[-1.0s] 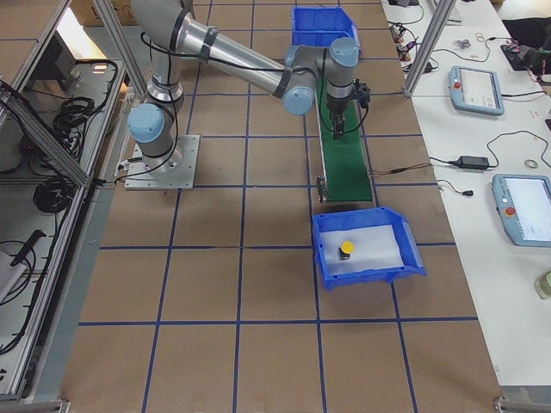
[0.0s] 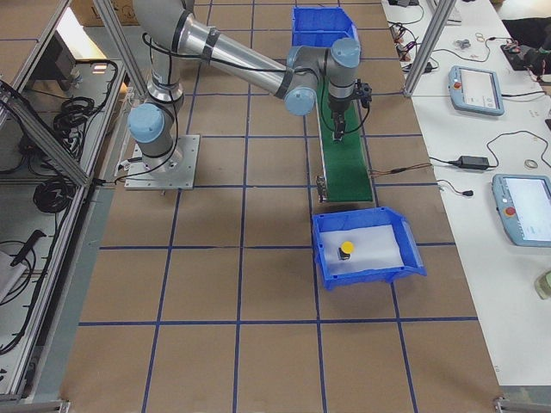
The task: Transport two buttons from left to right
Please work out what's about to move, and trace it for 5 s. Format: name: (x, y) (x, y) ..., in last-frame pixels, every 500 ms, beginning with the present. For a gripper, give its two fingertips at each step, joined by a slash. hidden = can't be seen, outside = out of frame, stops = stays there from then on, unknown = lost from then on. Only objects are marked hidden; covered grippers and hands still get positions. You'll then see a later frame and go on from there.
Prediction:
red push button: hidden hidden (339, 137) (339, 139) (342, 152) (350, 174) (357, 197) (367, 228) (376, 252) (377, 245) (377, 238)
robot's right gripper: (335, 118)/(338, 137) (335, 118)/(338, 137) (340, 121)/(344, 140) (340, 126)/(344, 144) (341, 133)/(342, 143) (349, 144)/(351, 154) (357, 178)/(360, 190) (372, 214)/(375, 227) (373, 225)/(376, 239) (371, 218)/(375, 235) (357, 193)/(362, 216)

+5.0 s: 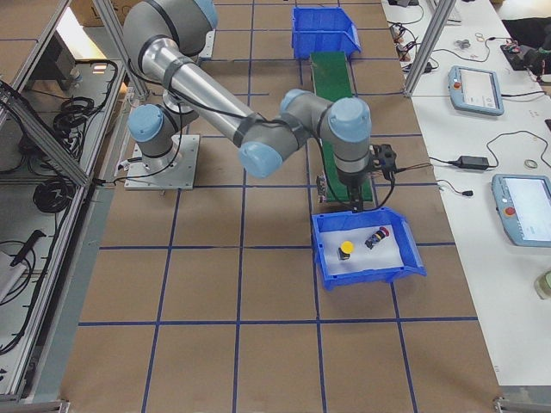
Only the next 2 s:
robot's right gripper: (354, 186)/(358, 210) (320, 104)/(323, 126) (303, 61)/(307, 78) (295, 64)/(298, 80) (295, 63)/(299, 79)

